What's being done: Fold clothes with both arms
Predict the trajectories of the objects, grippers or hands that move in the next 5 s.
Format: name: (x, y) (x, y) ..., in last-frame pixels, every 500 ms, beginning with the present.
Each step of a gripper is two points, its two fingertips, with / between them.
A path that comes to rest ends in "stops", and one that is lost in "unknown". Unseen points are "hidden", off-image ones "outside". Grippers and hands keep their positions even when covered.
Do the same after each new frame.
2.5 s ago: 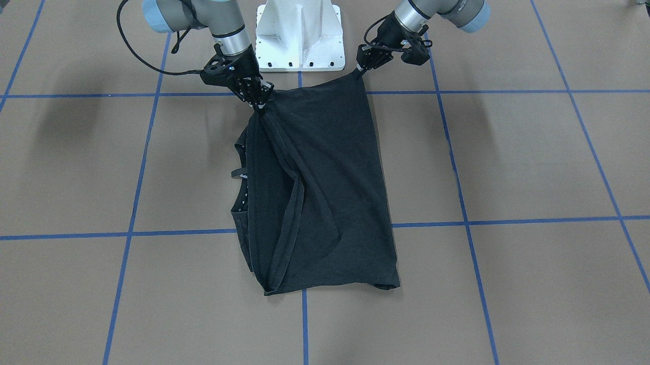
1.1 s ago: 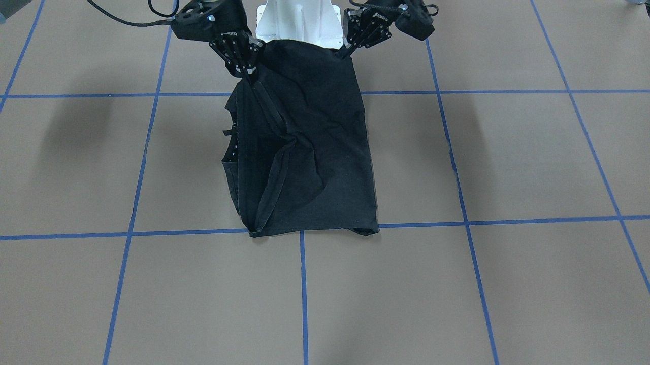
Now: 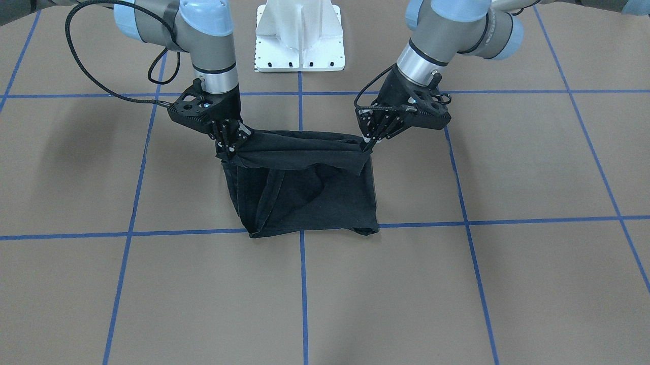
black t-shirt: (301, 181) (301, 187) (302, 193) stops
robot's left gripper: (364, 151)/(364, 151) (369, 172)/(369, 172) (373, 195)/(372, 195) (386, 212)/(365, 214) (395, 210)/(360, 211) (396, 210)/(361, 211) (396, 210)/(361, 211) (391, 203)/(355, 202) (391, 199)/(355, 197) (403, 201)/(366, 197) (459, 216)/(419, 206)
robot's right gripper: (231, 157)/(230, 156) (252, 179)/(250, 179) (248, 208)/(246, 207) (260, 226)/(239, 217) (288, 202)/(253, 190) (294, 172)/(274, 167) (276, 182)/(276, 182) (262, 212)/(262, 212) (247, 264)/(247, 264) (227, 274)/(227, 274) (172, 254)/(145, 253)

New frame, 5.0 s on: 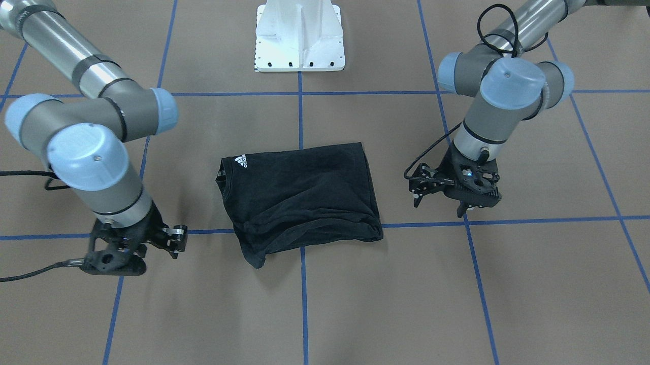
robot's left gripper: (455, 215)/(416, 205) (552, 225)/(507, 210) outside/(608, 195) outside outside outside outside outside outside stops
robot's right gripper: (177, 255)/(150, 255) (65, 212)/(17, 218) outside outside outside outside stops

